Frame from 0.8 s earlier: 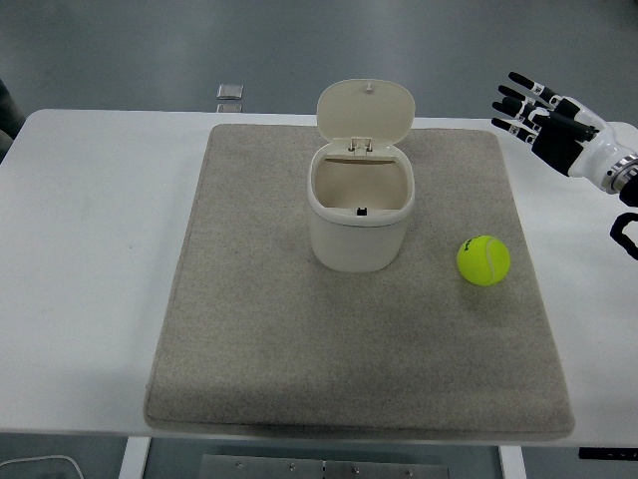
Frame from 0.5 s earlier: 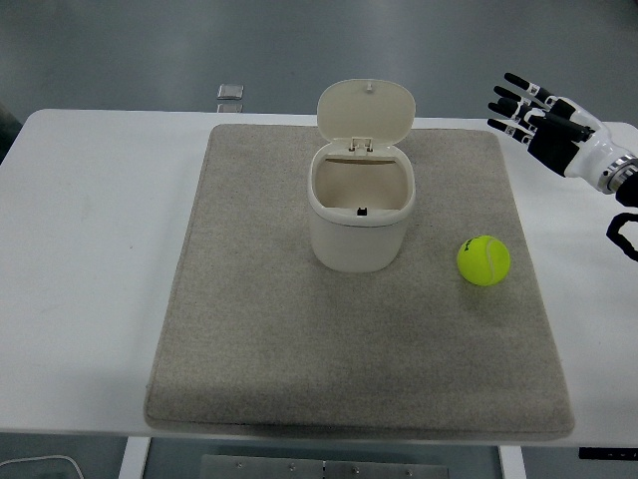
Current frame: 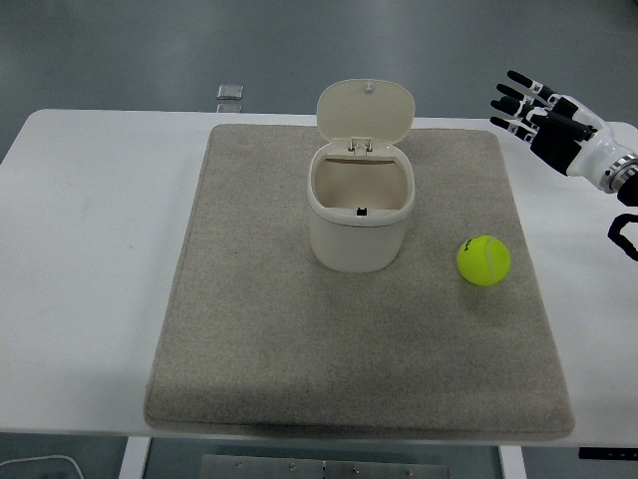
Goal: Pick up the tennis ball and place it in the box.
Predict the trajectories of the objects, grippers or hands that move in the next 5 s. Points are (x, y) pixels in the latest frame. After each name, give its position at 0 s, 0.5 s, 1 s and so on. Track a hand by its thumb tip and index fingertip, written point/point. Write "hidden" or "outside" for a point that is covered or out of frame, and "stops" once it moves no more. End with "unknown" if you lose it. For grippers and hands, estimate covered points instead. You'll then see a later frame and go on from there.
black and white robot hand: (531, 119)/(490, 120) (533, 118)/(493, 117) (536, 120)/(498, 117) (537, 118)/(521, 115) (521, 155)/(508, 141) (520, 215)/(497, 178) (511, 267)/(474, 211) (504, 289)/(462, 228) (498, 287)/(458, 234) (493, 285)/(456, 236) (490, 284)/(454, 239)

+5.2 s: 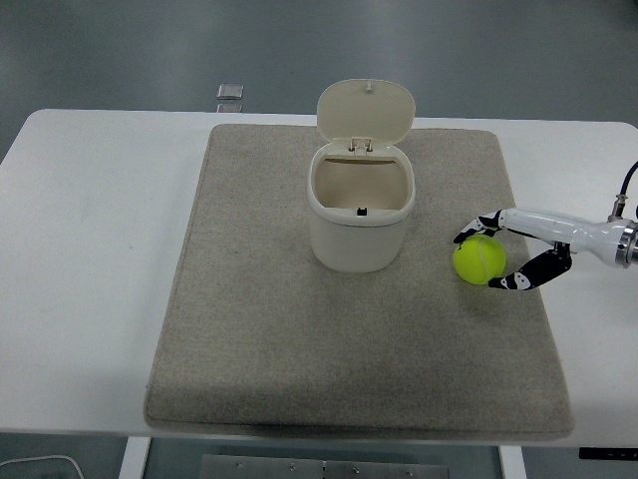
yellow tennis ball: (480, 259) (477, 245) (460, 186) (399, 177) (384, 170) (380, 169) (377, 177) (369, 210) (379, 215) stops
black and white robot hand: (488, 283)/(454, 242) (484, 269)/(453, 225) (469, 212)/(435, 161) (410, 203)/(373, 151) (393, 197)/(358, 145) (388, 196)/(355, 145) (386, 201)/(351, 147) (389, 211)/(348, 150) (453, 204)/(418, 154) (497, 180)/(484, 151) (509, 132)/(500, 130)

